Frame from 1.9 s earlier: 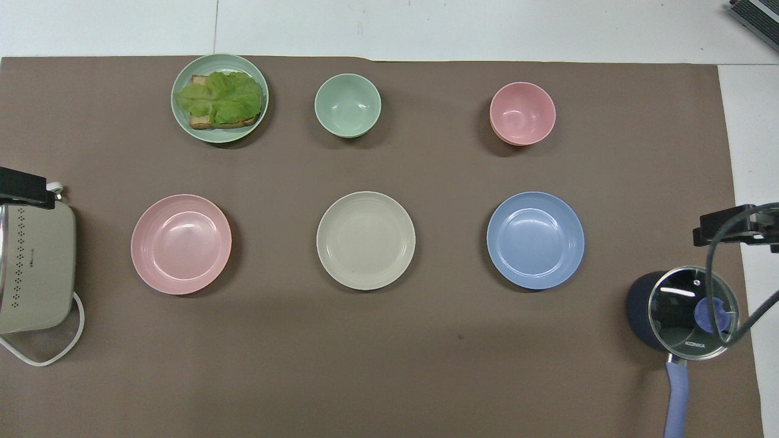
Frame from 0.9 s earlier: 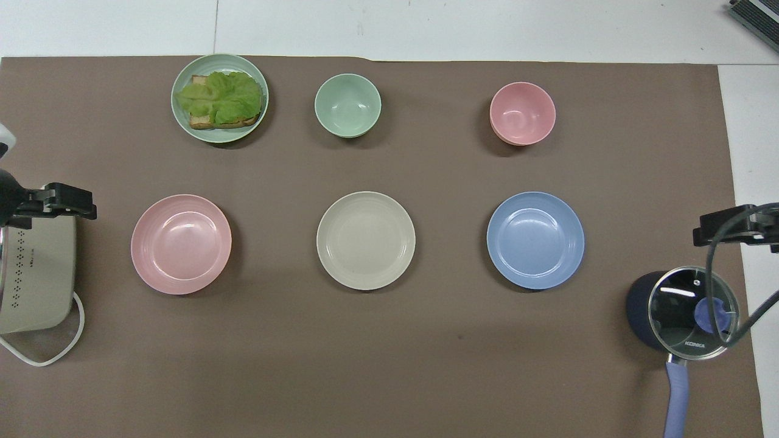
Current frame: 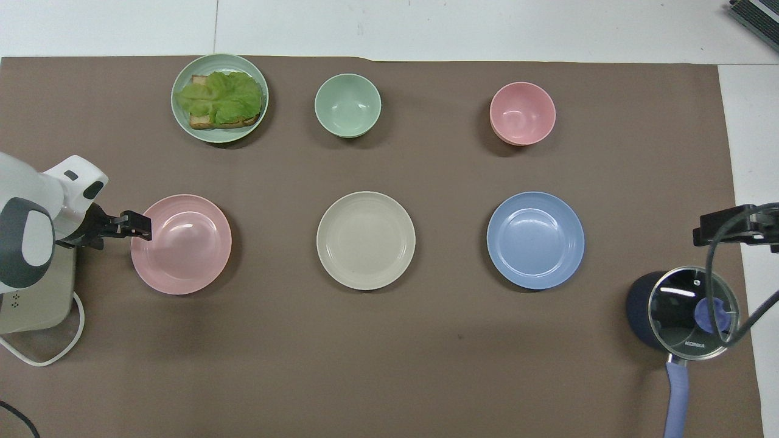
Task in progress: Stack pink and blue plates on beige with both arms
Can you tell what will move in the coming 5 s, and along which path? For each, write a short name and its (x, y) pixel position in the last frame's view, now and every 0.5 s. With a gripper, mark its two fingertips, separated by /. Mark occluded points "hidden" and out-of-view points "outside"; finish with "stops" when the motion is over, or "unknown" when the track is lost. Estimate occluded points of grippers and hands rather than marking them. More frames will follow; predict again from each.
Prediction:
pink plate: (181, 245) (181, 245) (189, 240) (234, 225) (314, 210) (359, 218) (366, 231) (366, 236) stops
robot's left gripper: (145, 233)/(100, 242) (159, 249)/(125, 256) (139, 253)/(134, 254) (169, 237)/(167, 238) (269, 218)/(267, 219) (322, 239)/(320, 240) (323, 247)/(321, 248) (335, 234)/(303, 249) (239, 192)/(193, 208) (132, 192)/(72, 199) (89, 193)/(21, 201)
robot's right gripper: (773, 243)/(701, 237) (773, 243)/(701, 237) (773, 243)/(701, 237) (773, 244)/(701, 237) (769, 227)/(700, 220) (769, 232)/(701, 224) (768, 233)/(700, 225) (743, 235)/(679, 227) (673, 233)/(621, 226) (640, 235)/(594, 229) (612, 240)/(571, 233)

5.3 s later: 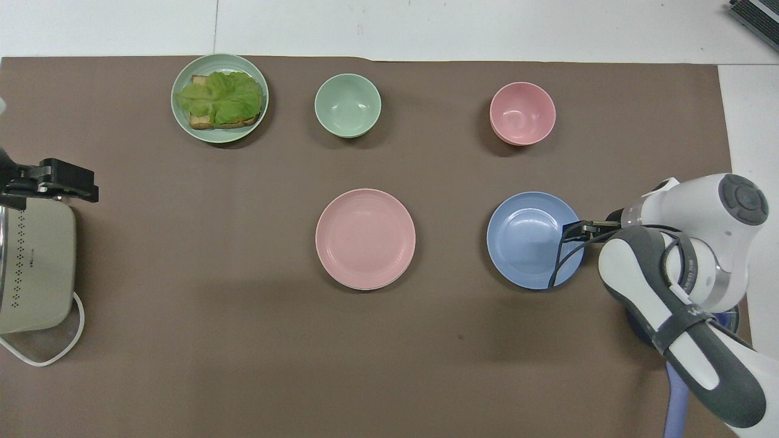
blue plate: (536, 240) (536, 240) (539, 236) (545, 227) (514, 215) (463, 209) (399, 212) (369, 228) (364, 233) (366, 240) (364, 240)
robot's right gripper: (604, 242)/(565, 237) (594, 246)/(566, 244) (583, 244)/(579, 244) (600, 228)/(597, 228) (568, 211)/(565, 211) (517, 212)/(514, 212) (446, 217)/(444, 216) (420, 232)/(417, 232) (415, 237)/(412, 236) (417, 241)/(414, 241) (413, 243)/(411, 243)

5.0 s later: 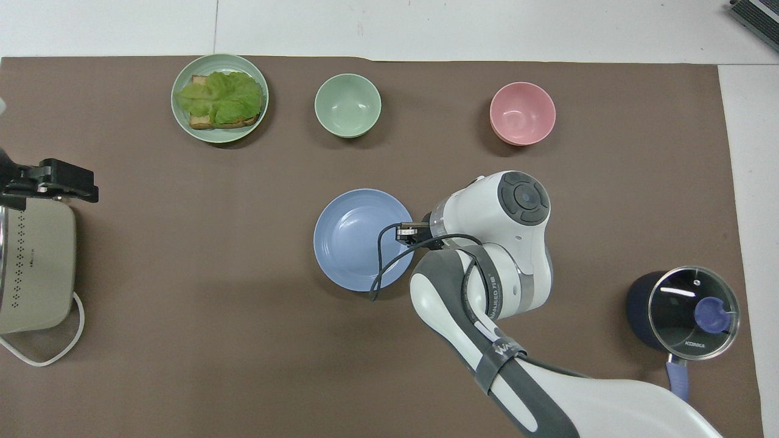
robot's right gripper: (414, 243)/(411, 243) (411, 241)/(409, 241) (415, 239)/(413, 239) (435, 235)/(403, 235) (510, 204)/(465, 202) (590, 191)/(537, 186) (671, 207)/(613, 196) (746, 218)/(683, 205) (778, 223)/(707, 212) (770, 226)/(700, 223) (775, 230)/(704, 228)

